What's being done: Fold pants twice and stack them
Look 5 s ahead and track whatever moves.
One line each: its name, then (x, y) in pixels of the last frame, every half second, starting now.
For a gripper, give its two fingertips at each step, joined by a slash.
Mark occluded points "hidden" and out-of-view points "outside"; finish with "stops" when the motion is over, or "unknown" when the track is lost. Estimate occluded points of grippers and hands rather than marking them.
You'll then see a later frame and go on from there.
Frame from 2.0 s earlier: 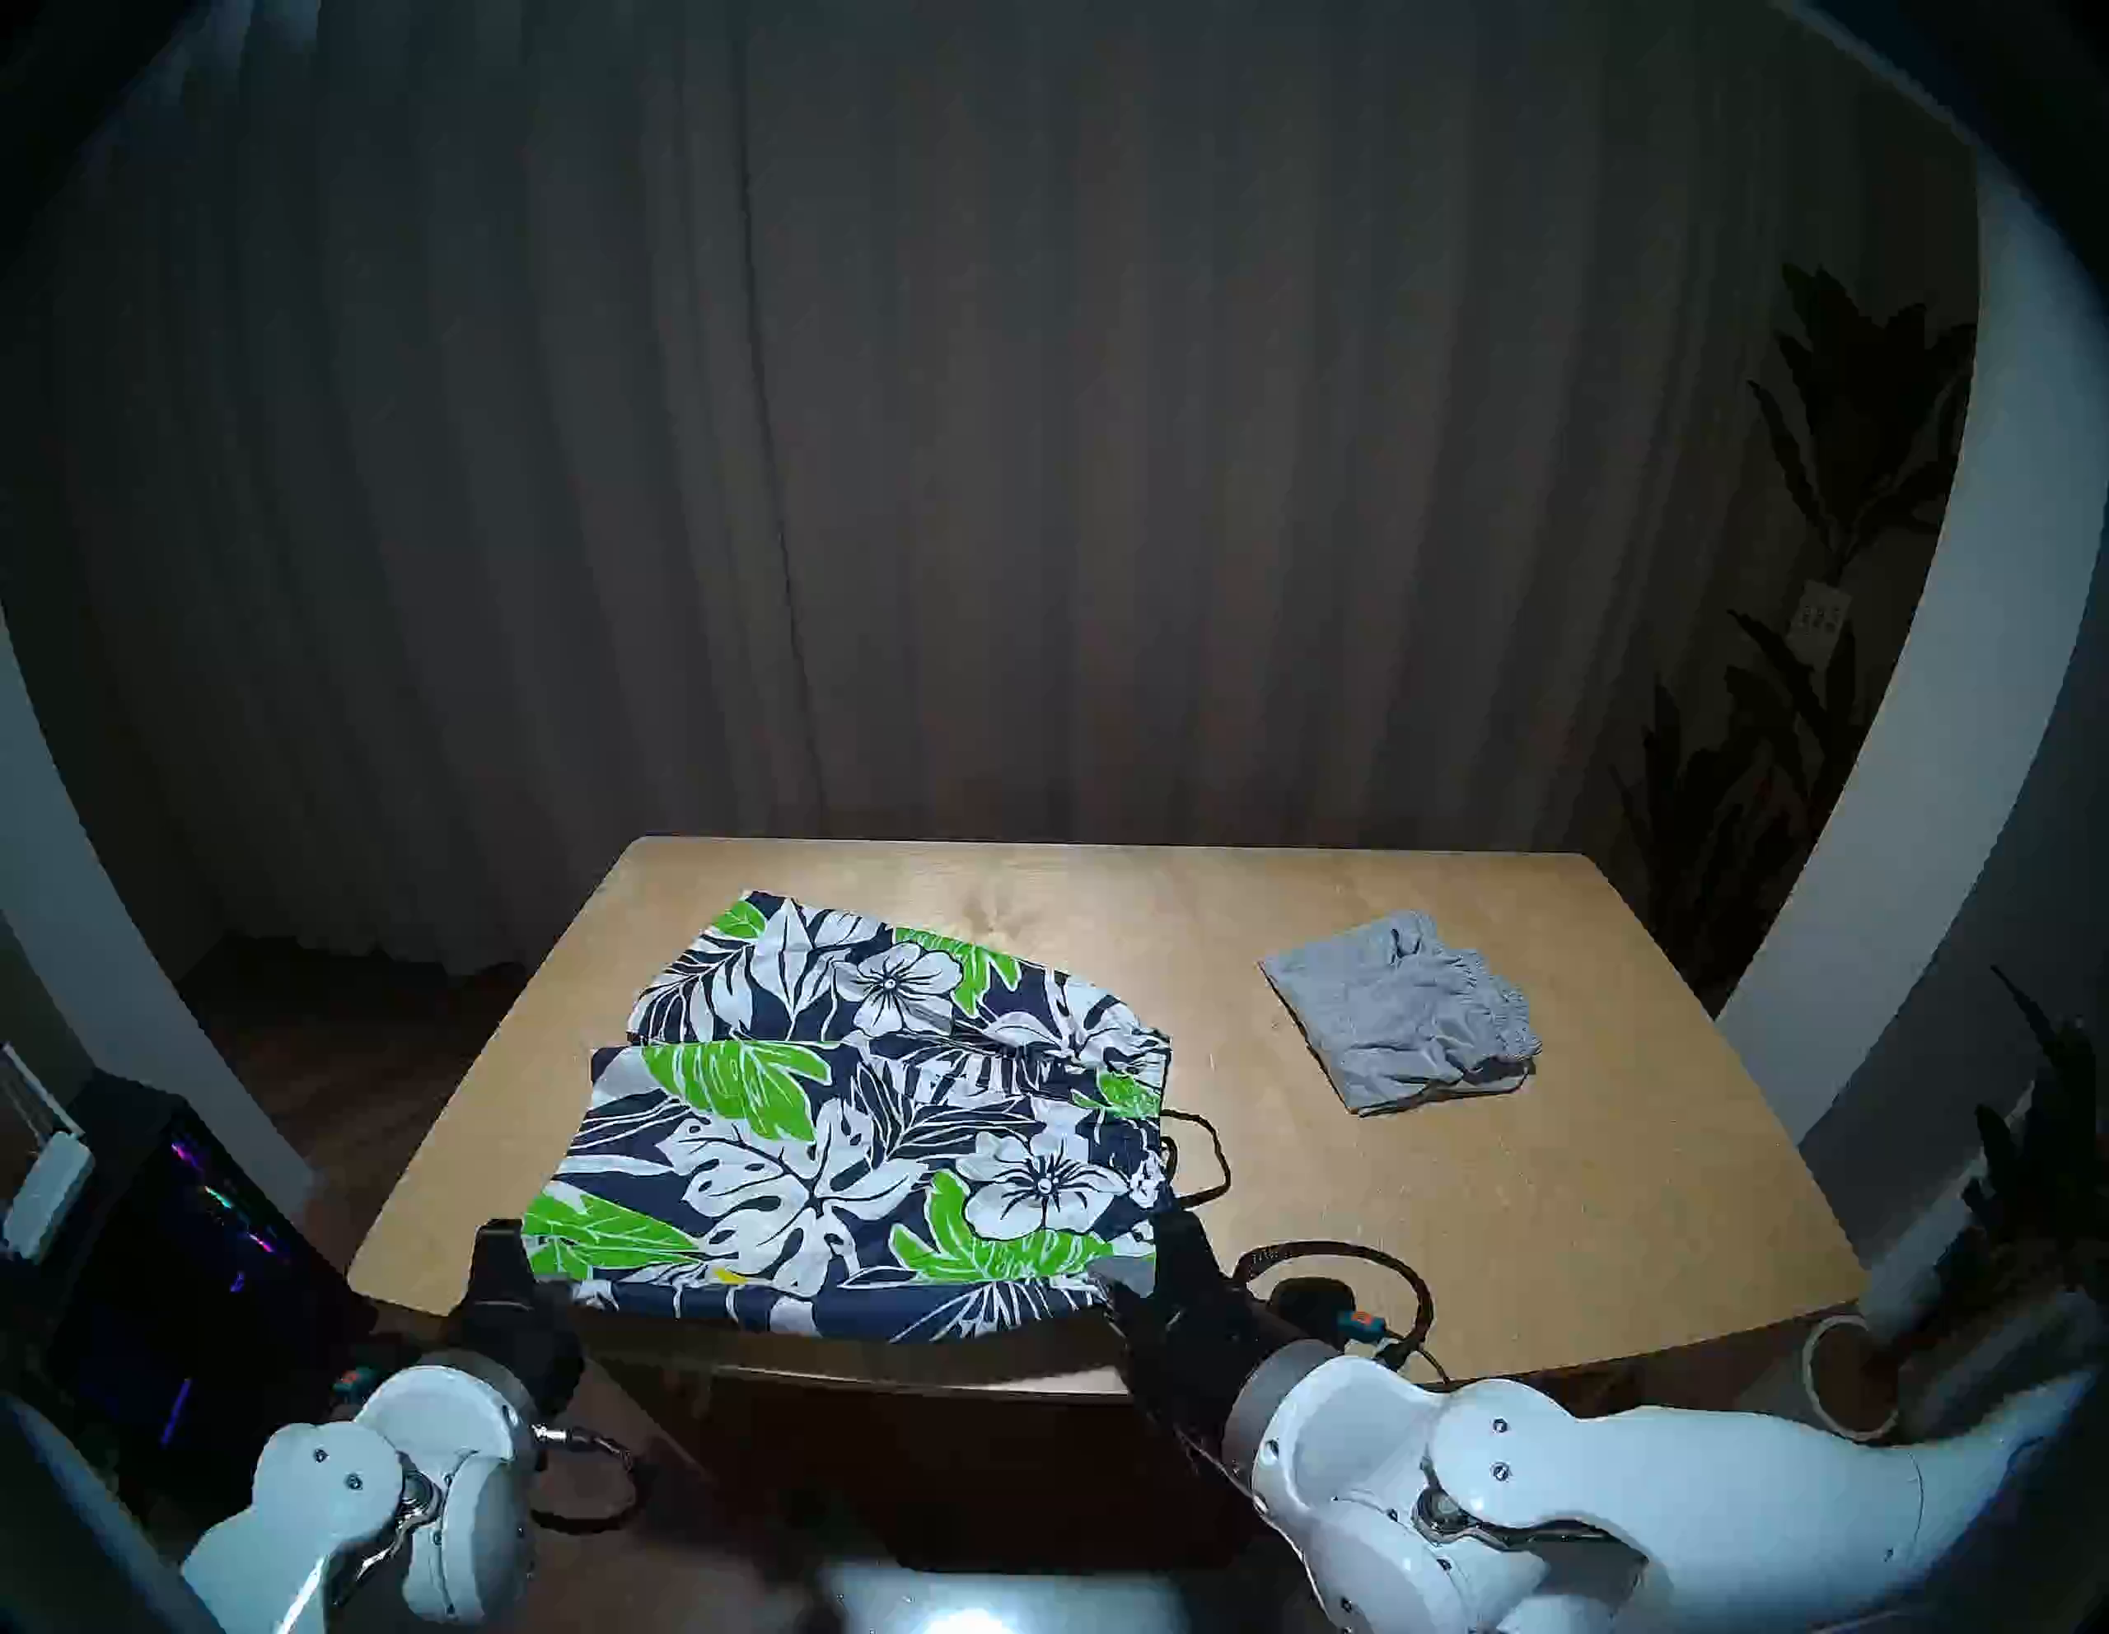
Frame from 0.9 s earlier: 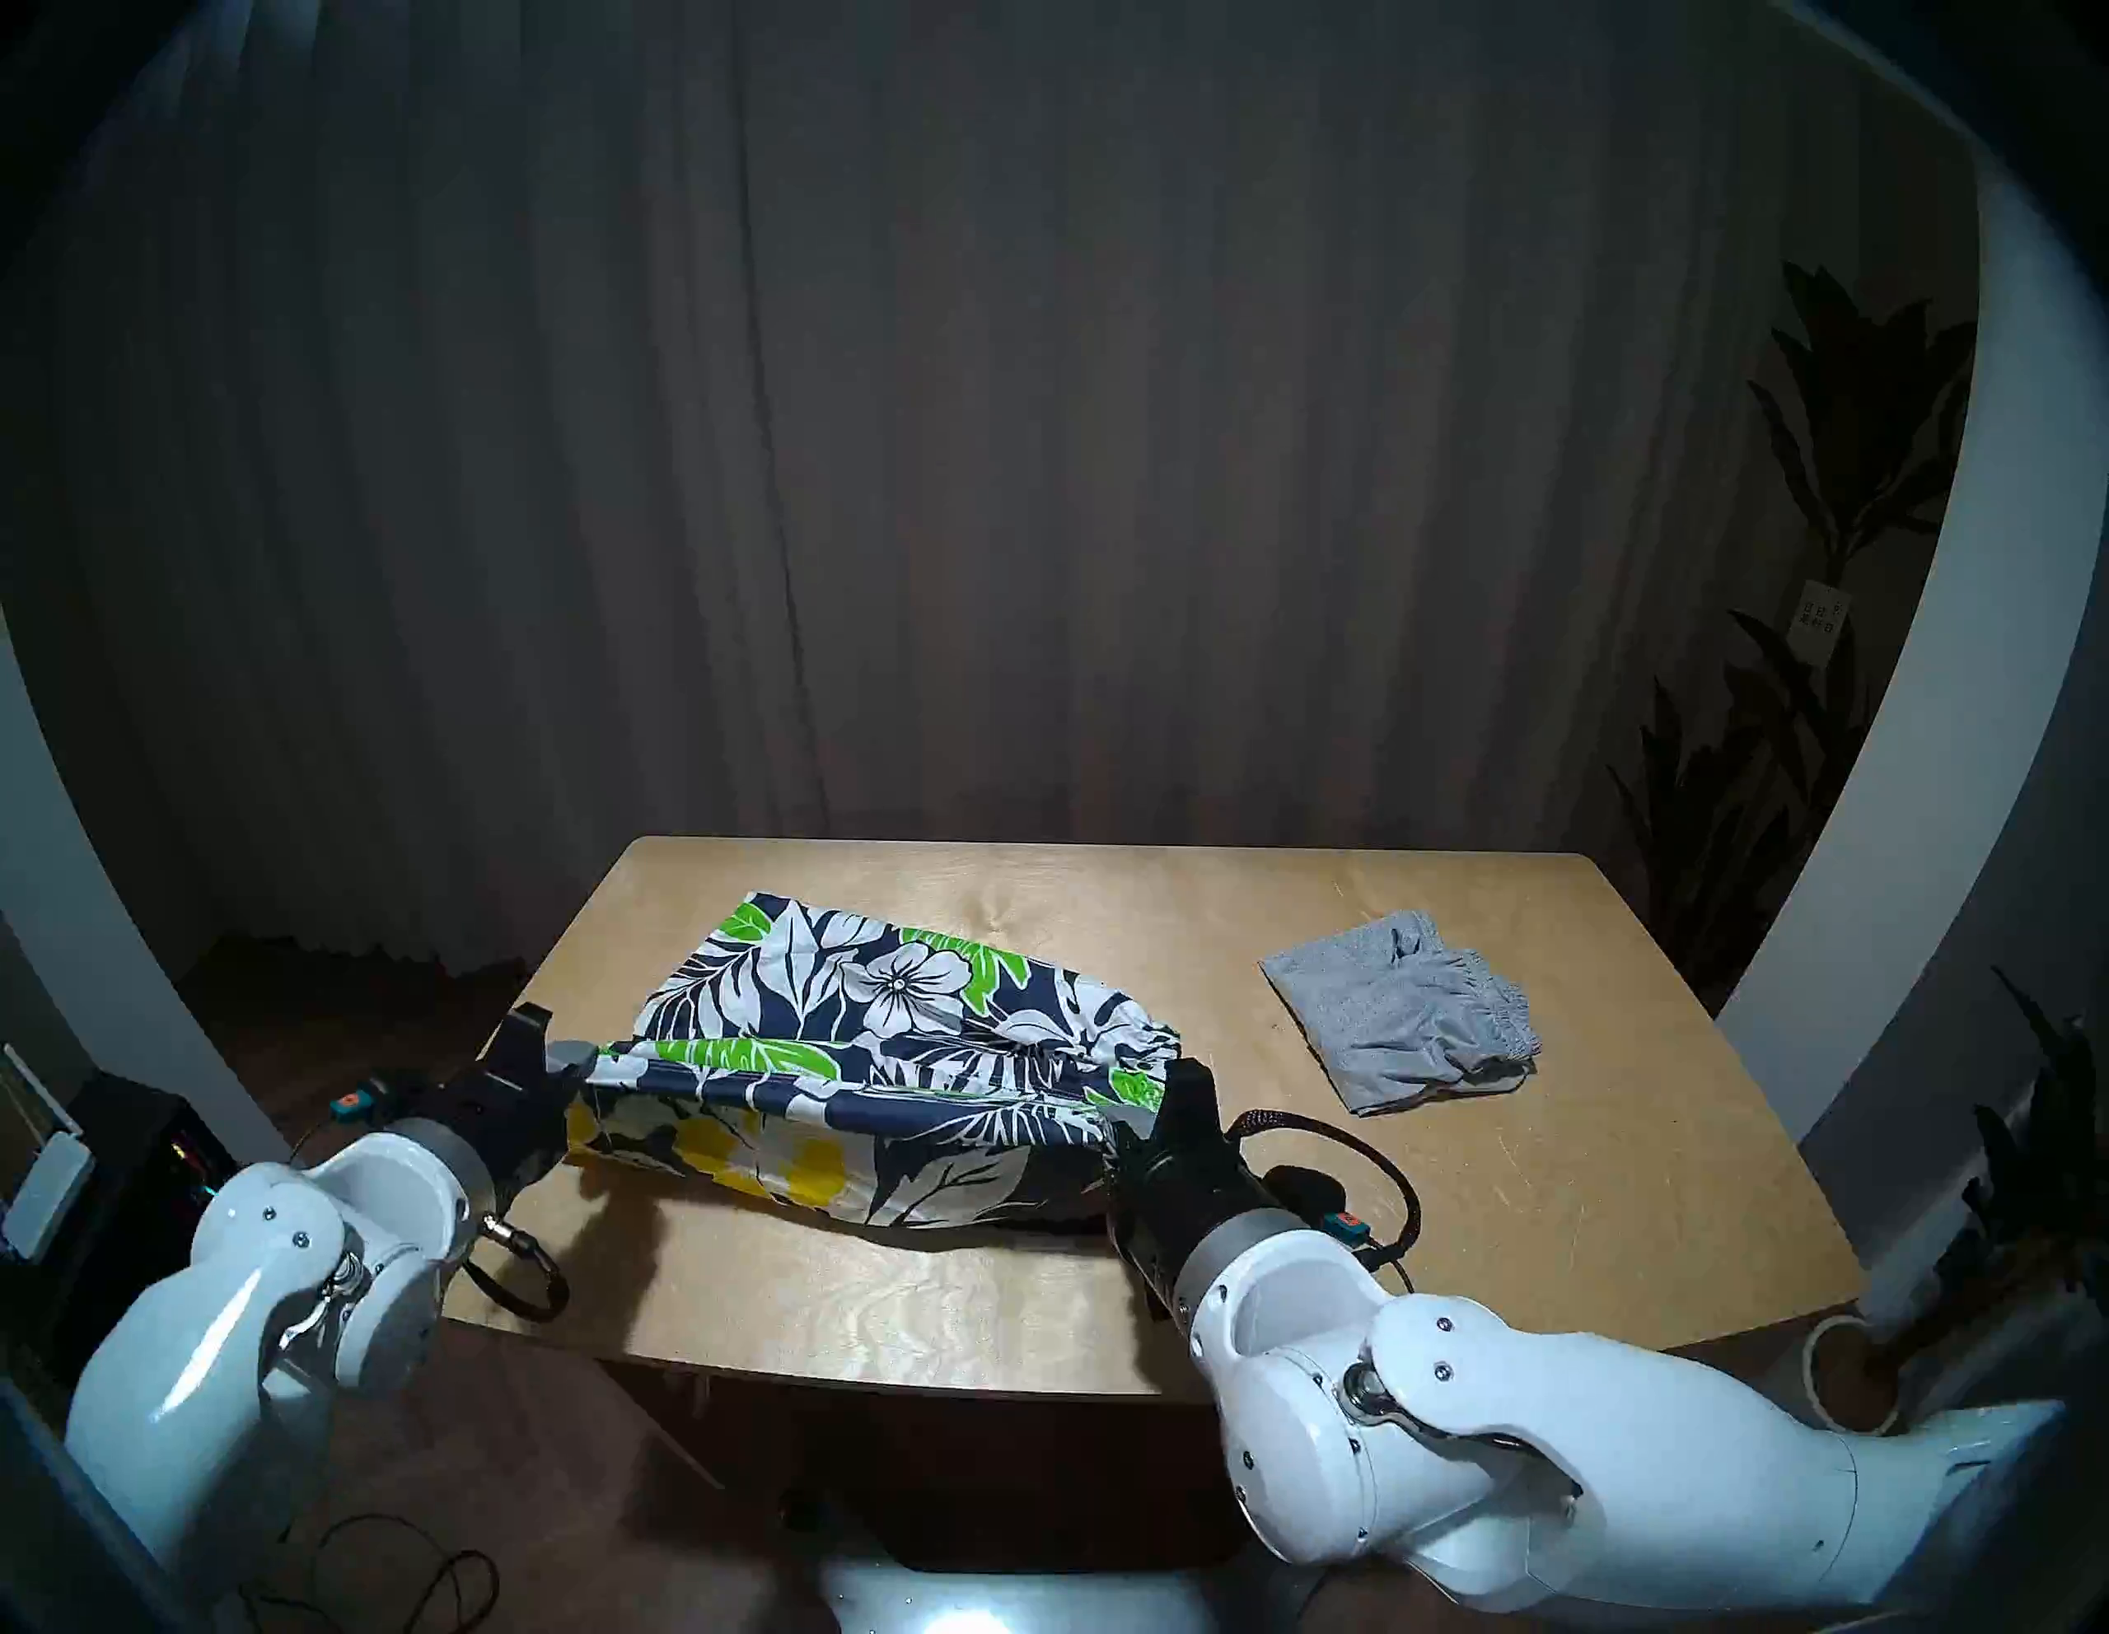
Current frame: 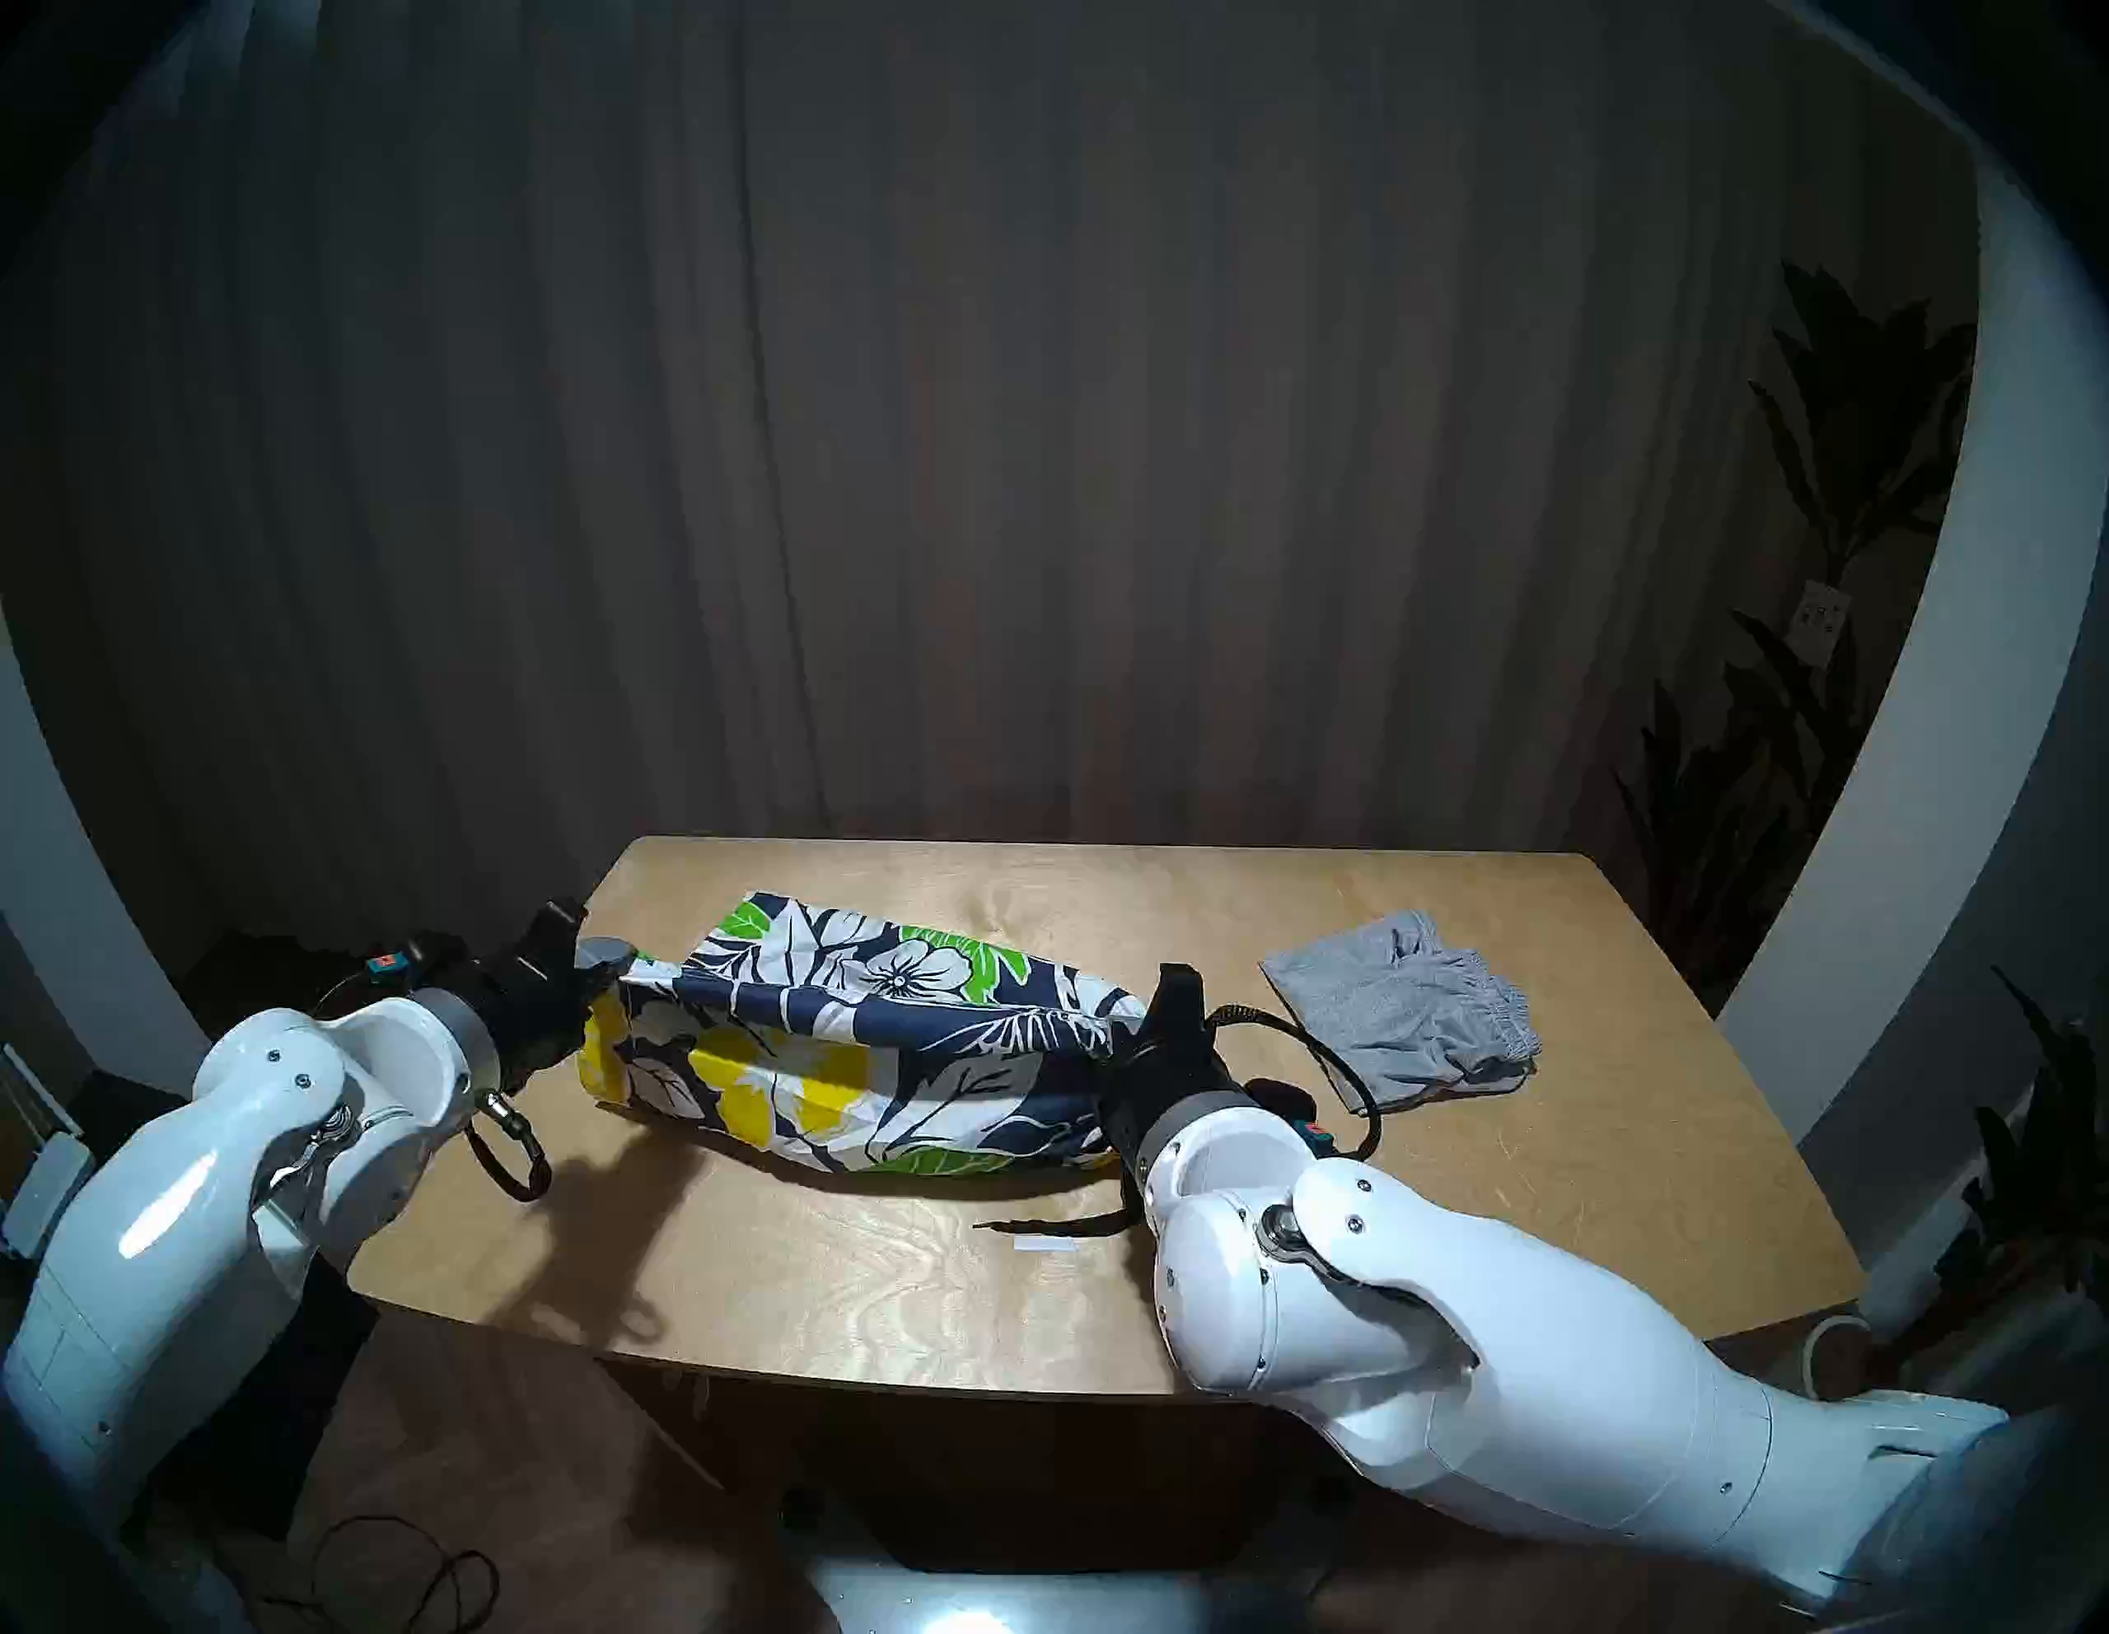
floral patterned shorts: (857, 1044) (862, 1039) (871, 1032) (885, 1021) (900, 1013) (908, 1006) (921, 996) (936, 986) stops
robot's left gripper: (631, 952)/(633, 950) (661, 929)/(662, 926) (683, 906)/(684, 904) (707, 895)/(708, 893) (726, 891)/(727, 888) (748, 897)/(749, 895) (784, 890)/(784, 888) (799, 881)/(799, 878) (808, 885)/(809, 883) (808, 888)/(809, 886) (787, 911)/(809, 852)
robot's right gripper: (1107, 1022)/(1108, 1019) (1120, 1008)/(1121, 1005) (1129, 998)/(1129, 995) (1138, 974)/(1139, 971) (1146, 955)/(1147, 952) (1146, 936)/(1147, 933) (1138, 906)/(1139, 903) (1169, 892)/(1170, 889) (1175, 896)/(1176, 893) (1162, 886)/(1163, 883) (1147, 889)/(1149, 885)

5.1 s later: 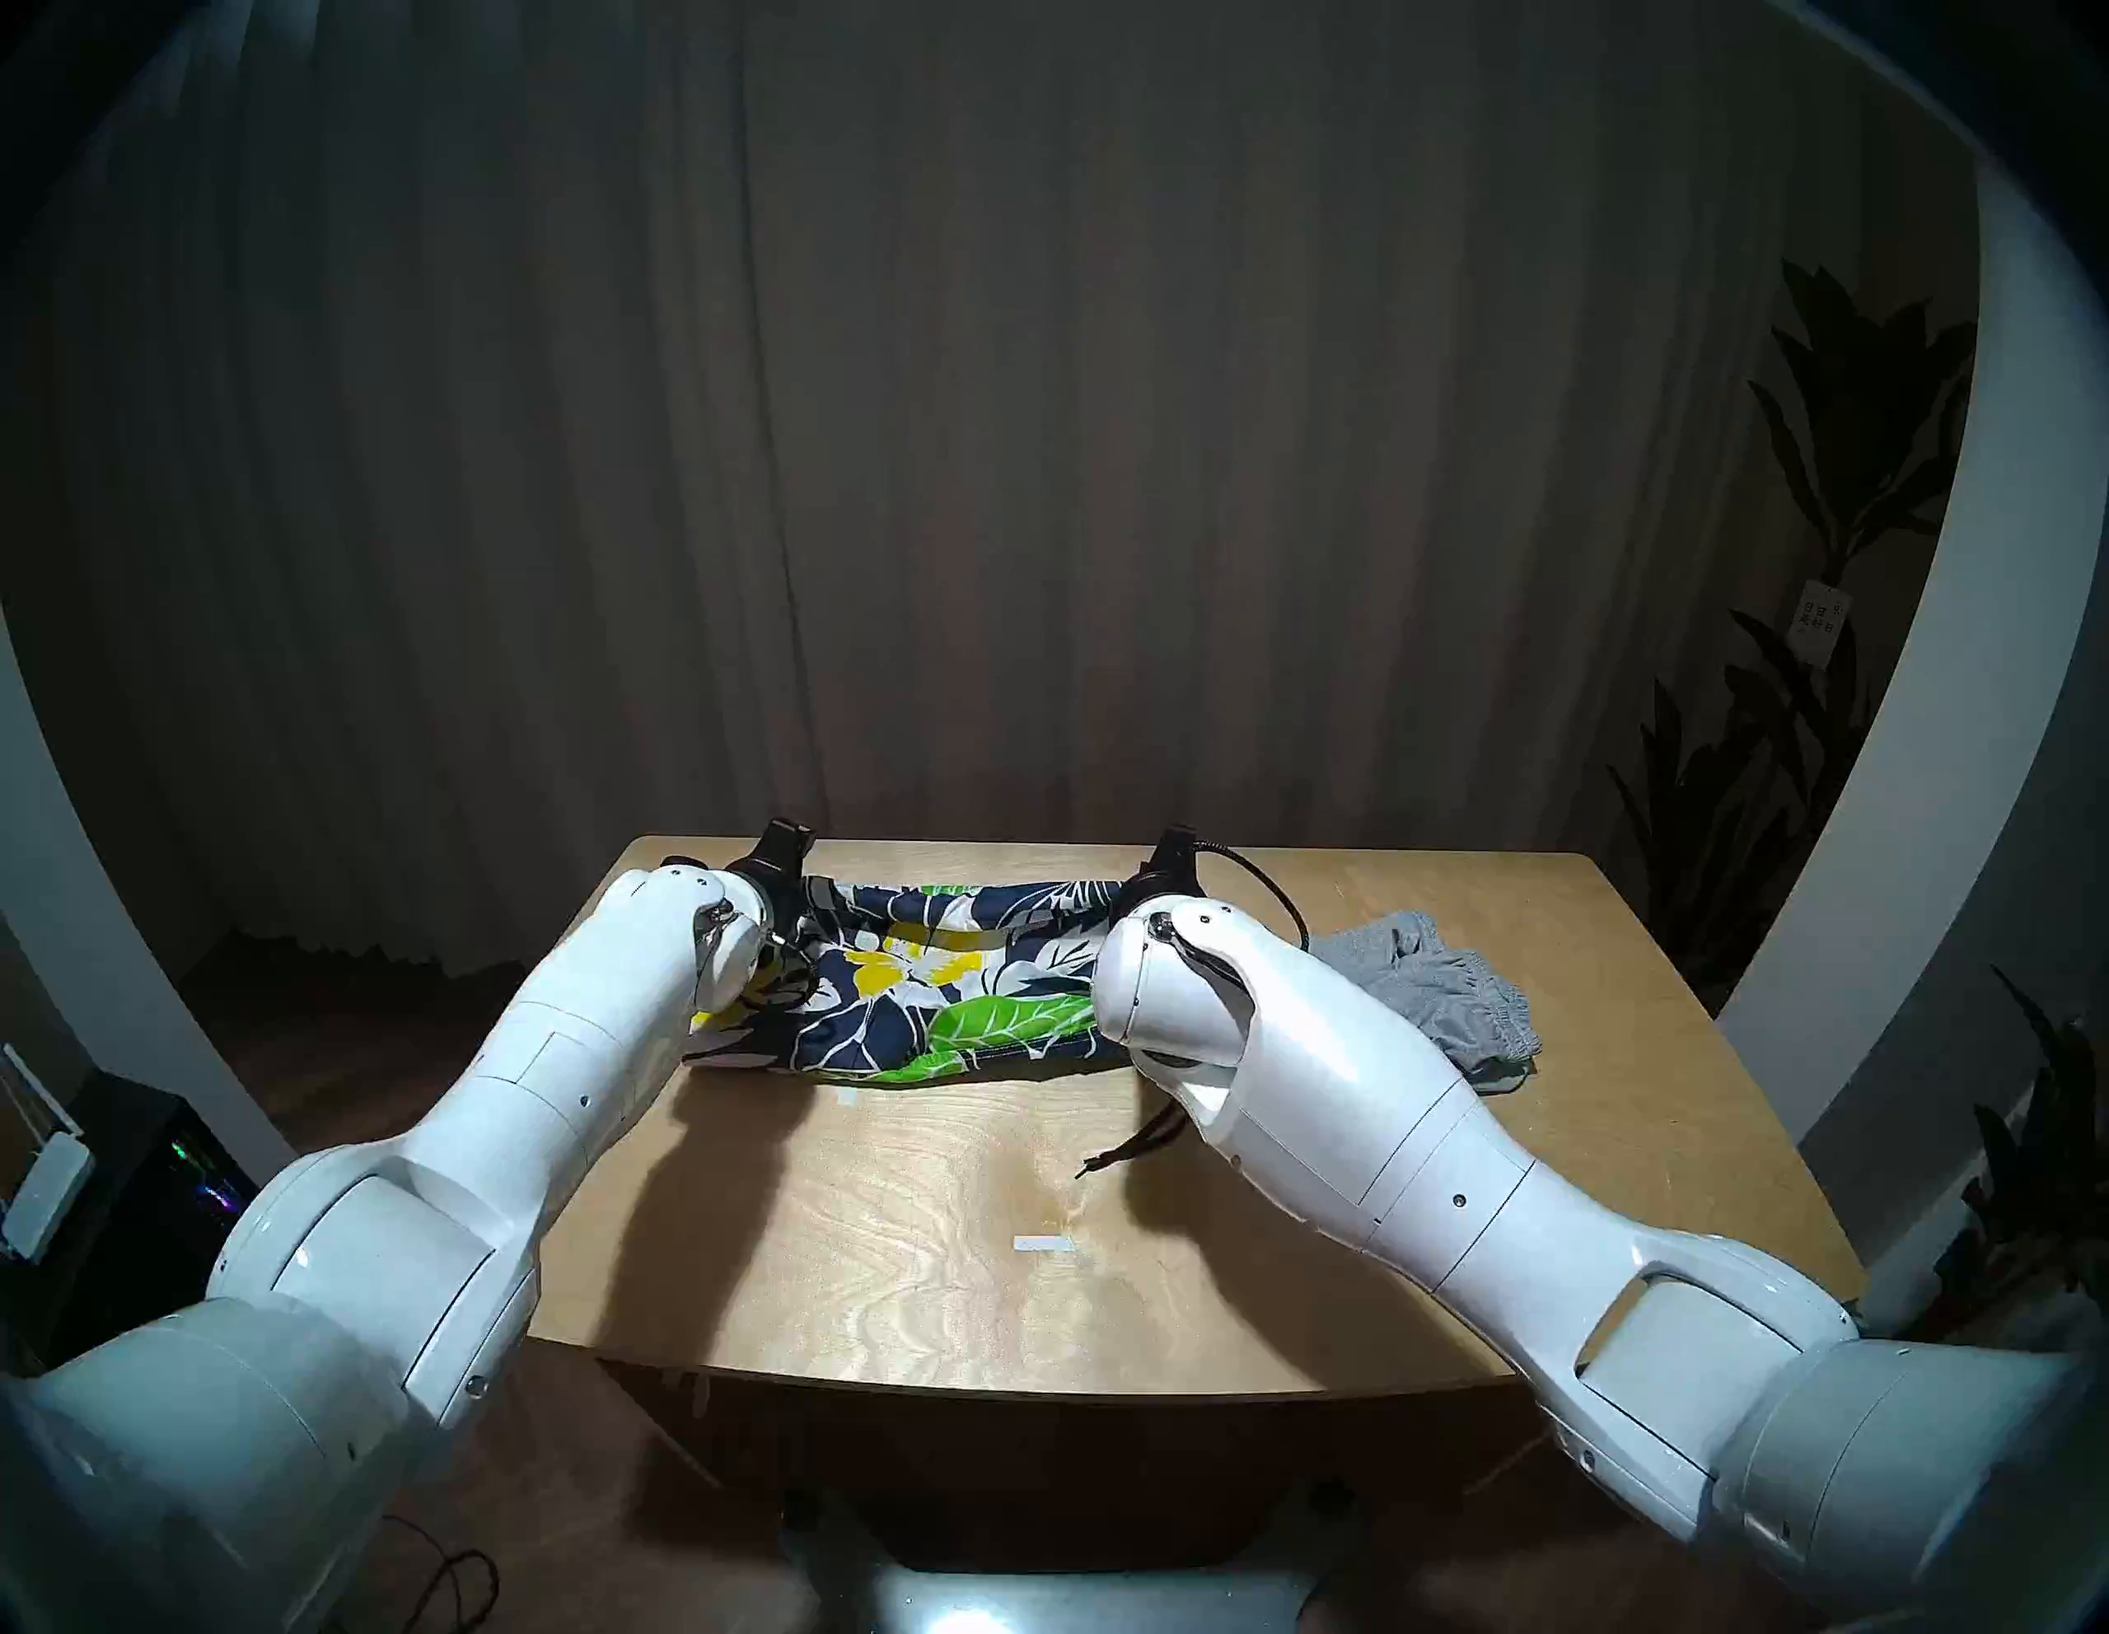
robot's left gripper: (786, 914)/(811, 845) (795, 903)/(822, 836) (779, 852)/(803, 785) (745, 812)/(765, 747) (764, 824)/(780, 765) (764, 827)/(770, 772) (730, 826)/(723, 773) (718, 854)/(713, 801) (704, 864)/(701, 810) stops
robot's right gripper: (1145, 890)/(1148, 881) (1129, 912)/(1149, 830) (1079, 856)/(1104, 774) (1002, 763)/(1043, 678) (978, 788)/(1029, 701) (1065, 872)/(1121, 789) (1151, 947)/(1203, 860) (1161, 945)/(1192, 856) (1157, 972)/(1171, 880) (1197, 1017)/(1204, 931) (1190, 1035)/(1194, 950)

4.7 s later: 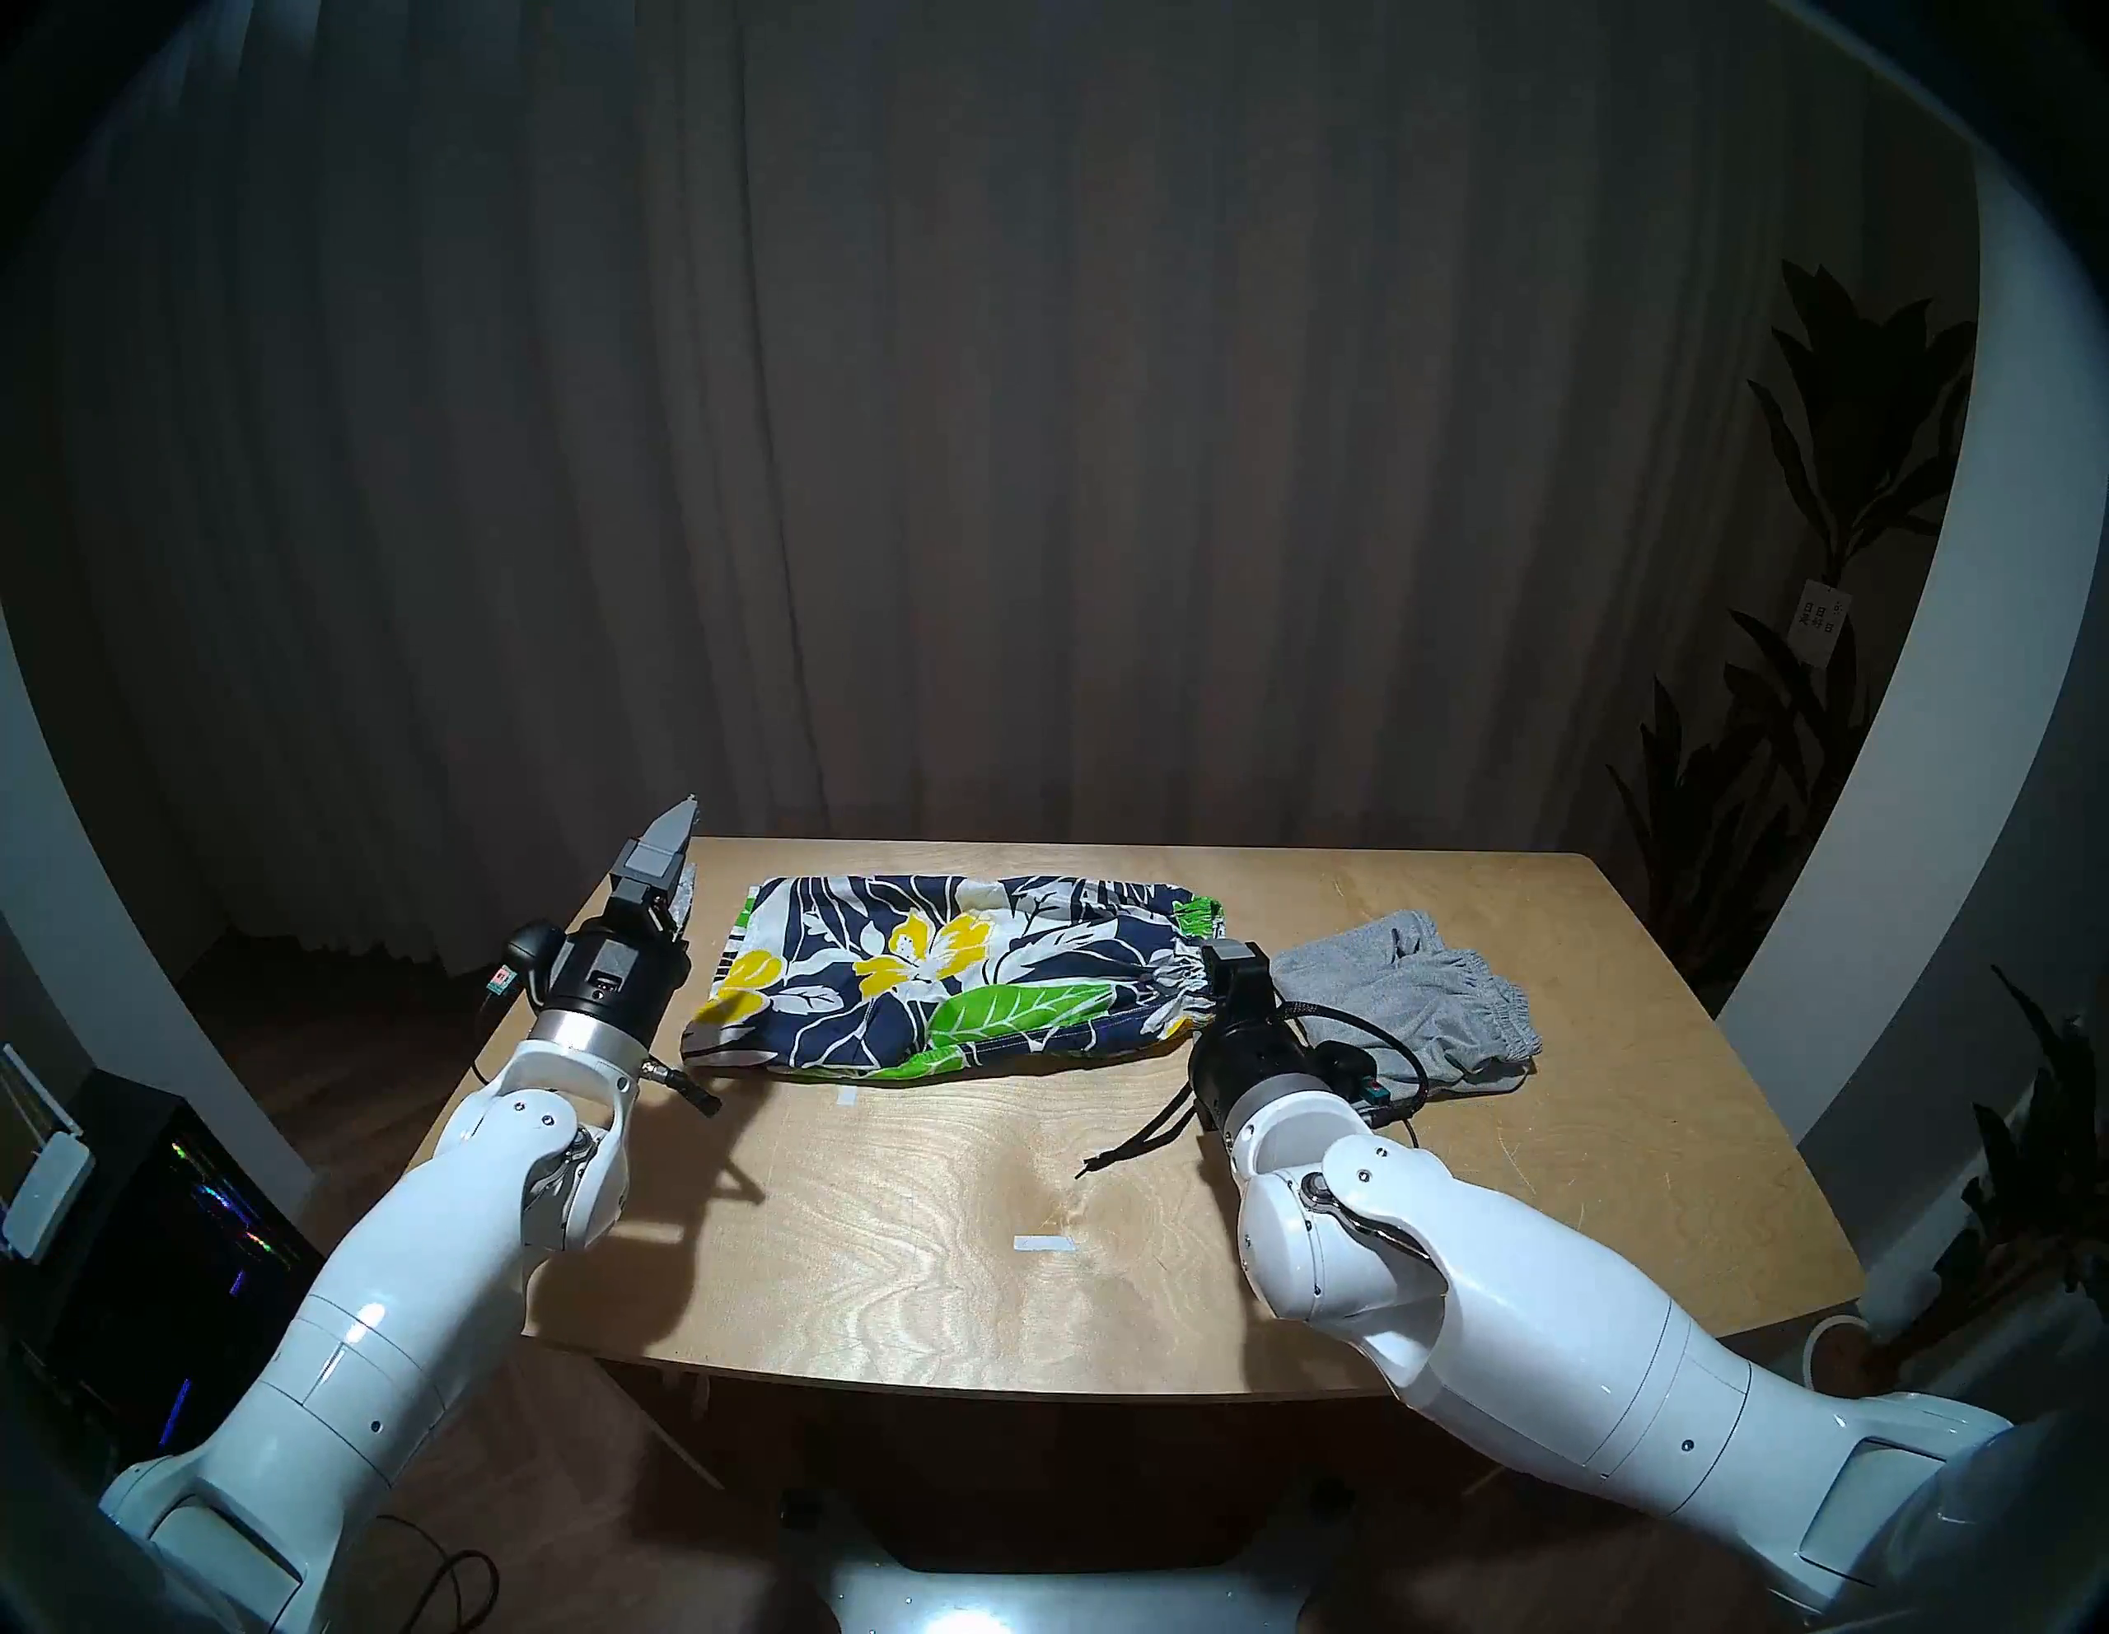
robot's left gripper: (696, 862)/(694, 807) (694, 860)/(693, 805) (693, 859)/(692, 804) (692, 860)/(692, 804) (705, 865)/(706, 809) (712, 864)/(713, 807) (726, 864)/(727, 808) (730, 863)/(732, 807) (734, 862)/(736, 806) (735, 861)/(737, 804) (787, 893)/(800, 836)
robot's right gripper: (1194, 1029)/(1200, 943) (1185, 1032)/(1186, 947) (1190, 1020)/(1184, 937) (1187, 1039)/(1177, 955) (1205, 1046)/(1195, 963) (1187, 1017)/(1168, 937) (1210, 1018)/(1184, 947) (1196, 1039)/(1174, 963) (1192, 1036)/(1167, 960) (1180, 1015)/(1151, 940) (1172, 1012)/(1143, 942)

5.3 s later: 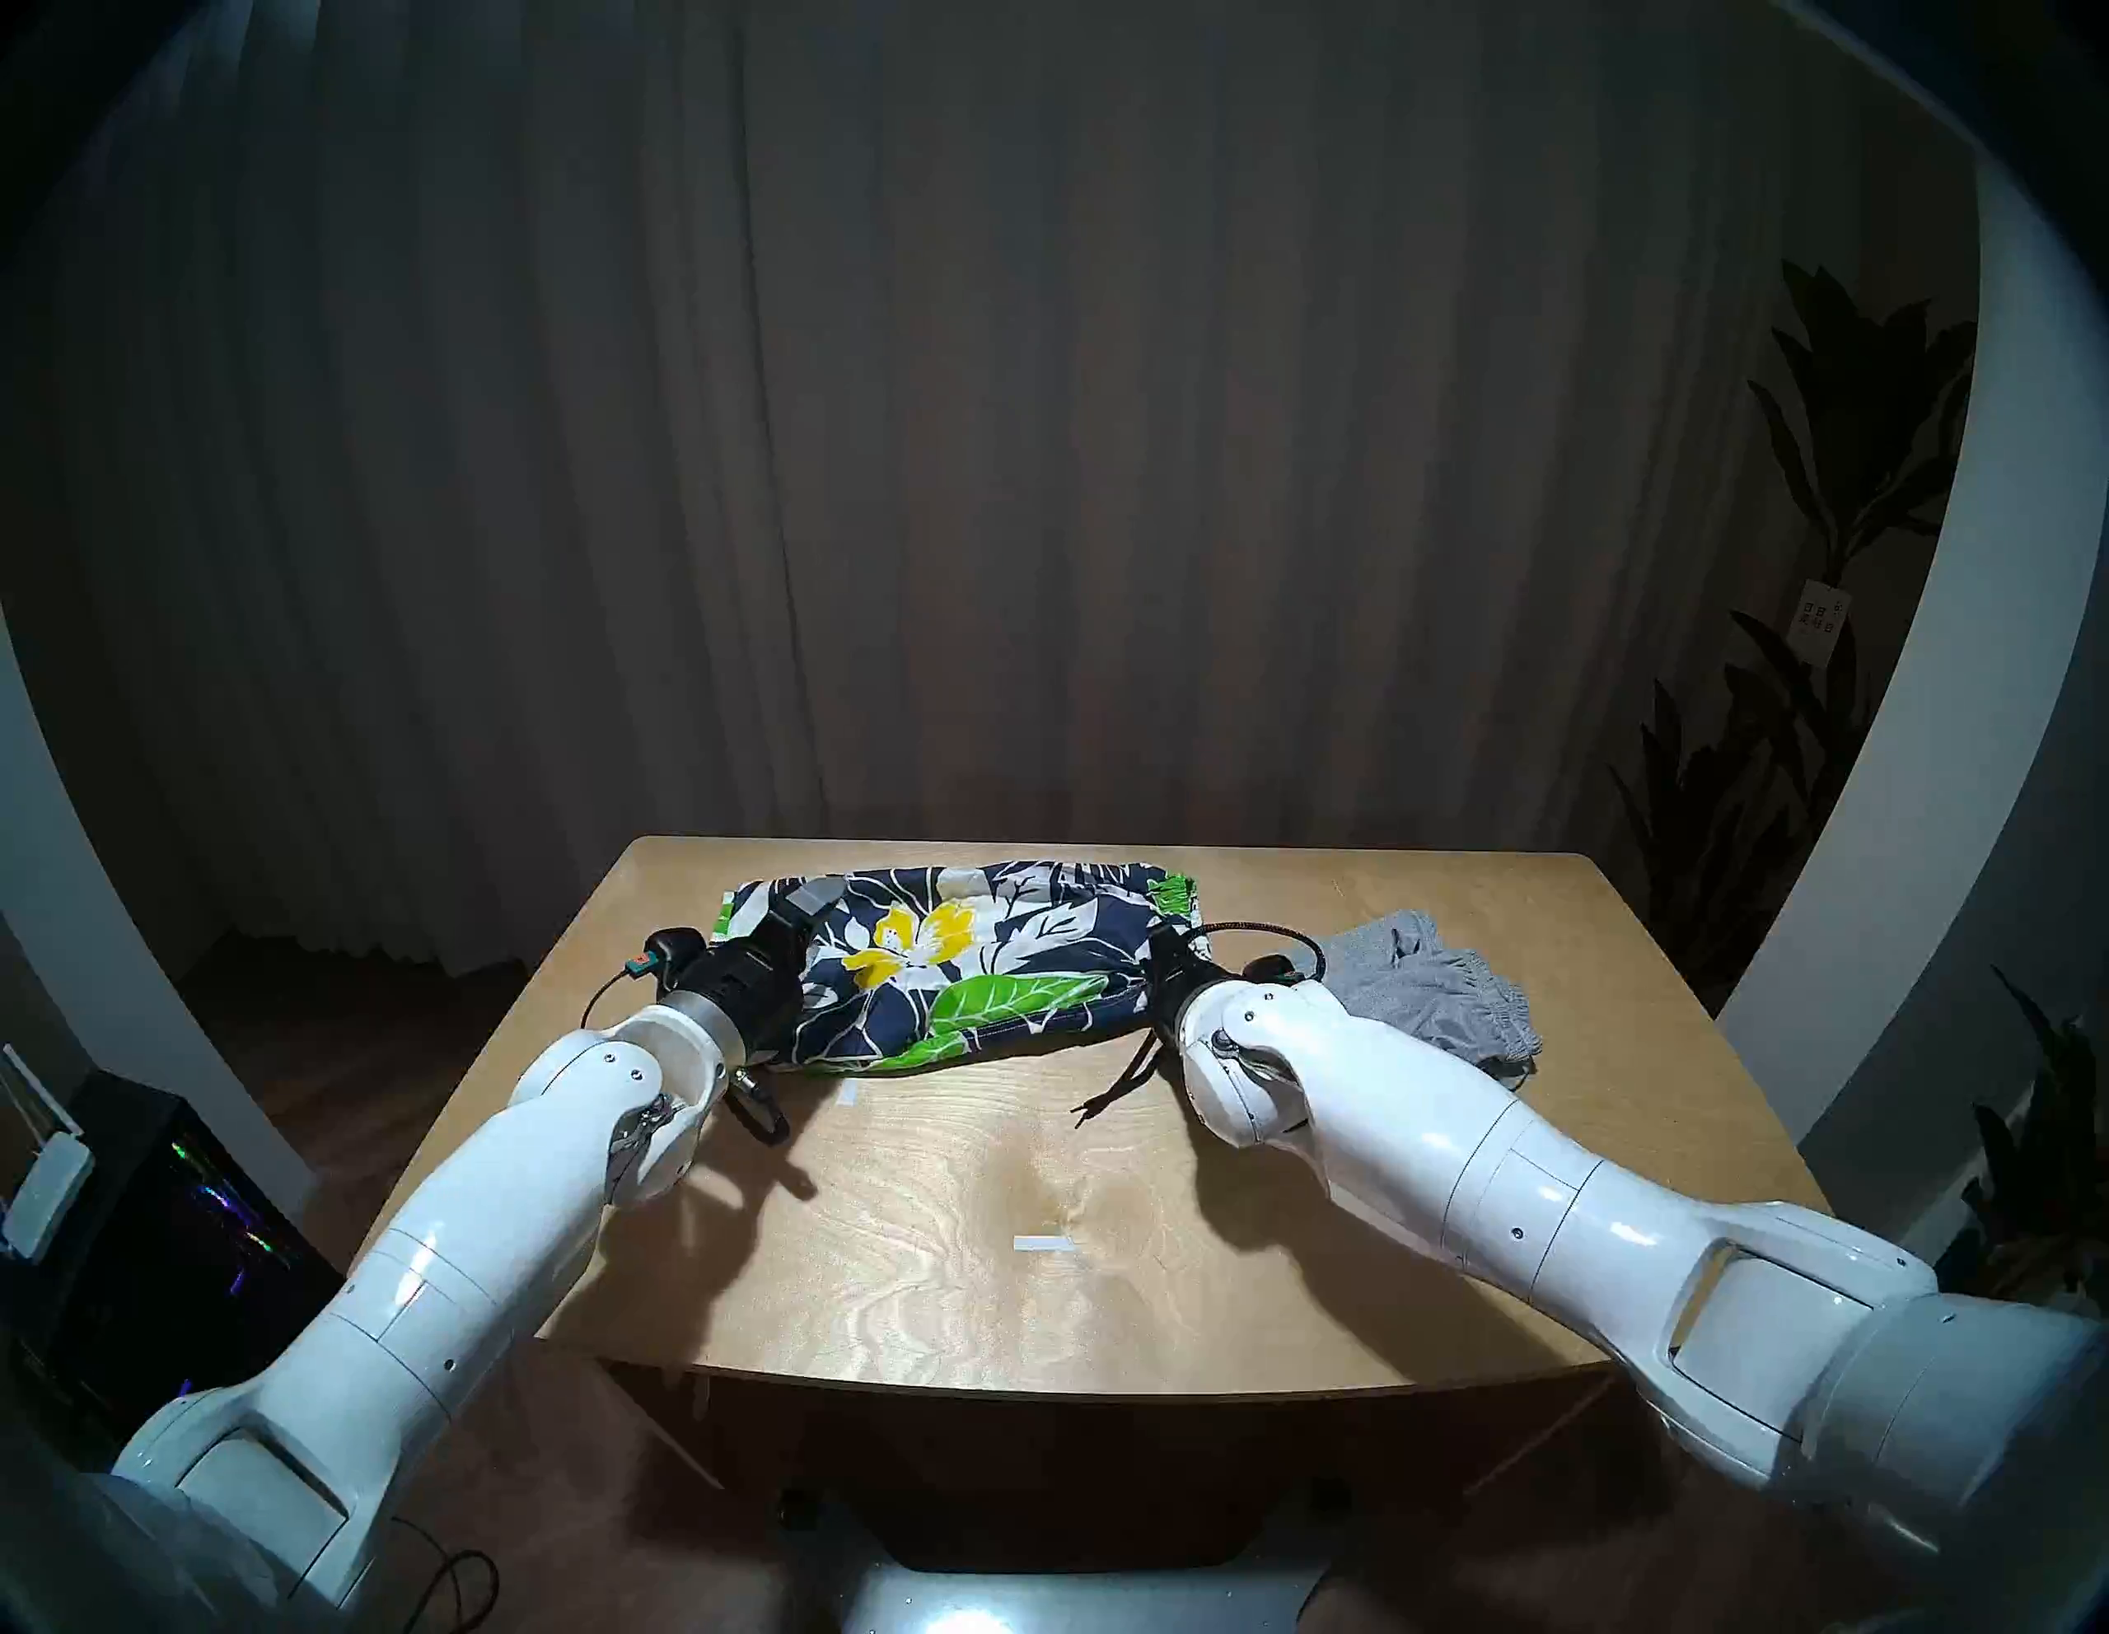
floral patterned shorts: (936, 965) (933, 965) (926, 972) (962, 1001) (1001, 1034) (1021, 1038) (1012, 1039) (995, 1040) (979, 1041) (953, 1034) (929, 1033)
robot's left gripper: (822, 948)/(848, 888) (814, 977)/(849, 913) (821, 975)/(858, 911) (831, 993)/(866, 926) (838, 1014)/(871, 945) (843, 1031)/(875, 961) (850, 1034)/(883, 964) (850, 1033)/(882, 963) (845, 1036)/(876, 966) (837, 1038)/(867, 967) (831, 1032)/(858, 963)
robot's right gripper: (1164, 1001)/(1146, 958) (1157, 998)/(1141, 961) (1144, 992)/(1143, 990) (1186, 1031)/(1185, 1028) (1243, 1049)/(1242, 1046) (1273, 997)/(1272, 995) (1236, 977)/(1235, 975) (1205, 926)/(1203, 925) (1154, 911)/(1152, 911) (1079, 872)/(1076, 871) (994, 897)/(991, 897)

